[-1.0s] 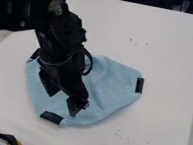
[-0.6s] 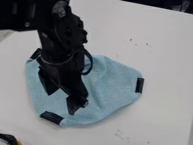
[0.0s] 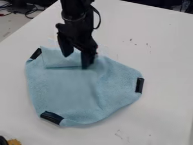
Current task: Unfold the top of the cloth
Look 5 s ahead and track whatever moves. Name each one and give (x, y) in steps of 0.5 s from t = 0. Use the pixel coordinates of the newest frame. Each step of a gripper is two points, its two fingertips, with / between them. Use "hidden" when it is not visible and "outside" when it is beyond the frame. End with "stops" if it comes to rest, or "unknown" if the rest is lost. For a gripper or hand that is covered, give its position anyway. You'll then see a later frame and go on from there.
light blue cloth with black tape: (79, 87) (79, 87) (79, 87) (79, 87) (78, 88) (77, 88) (75, 89) stops
black robot gripper: (67, 56)/(84, 68) (54, 46)/(69, 57) (52, 42)/(65, 52) (53, 44)/(66, 54) (48, 47)/(61, 56) (49, 53)/(57, 59) (52, 59)/(55, 61) (57, 53)/(59, 55) (65, 42)/(68, 44) (66, 35)/(71, 37) (40, 40)/(54, 49)

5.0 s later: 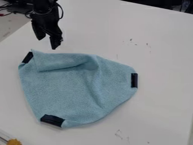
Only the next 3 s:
light blue cloth with black tape: (74, 88) (74, 88) (74, 88) (74, 87) (74, 84) (73, 82) (73, 81)
black robot gripper: (40, 40)/(54, 49) (39, 48)/(52, 57) (38, 57)/(51, 66) (42, 56)/(53, 63) (49, 48)/(57, 54) (57, 41)/(61, 44) (62, 36)/(64, 38)

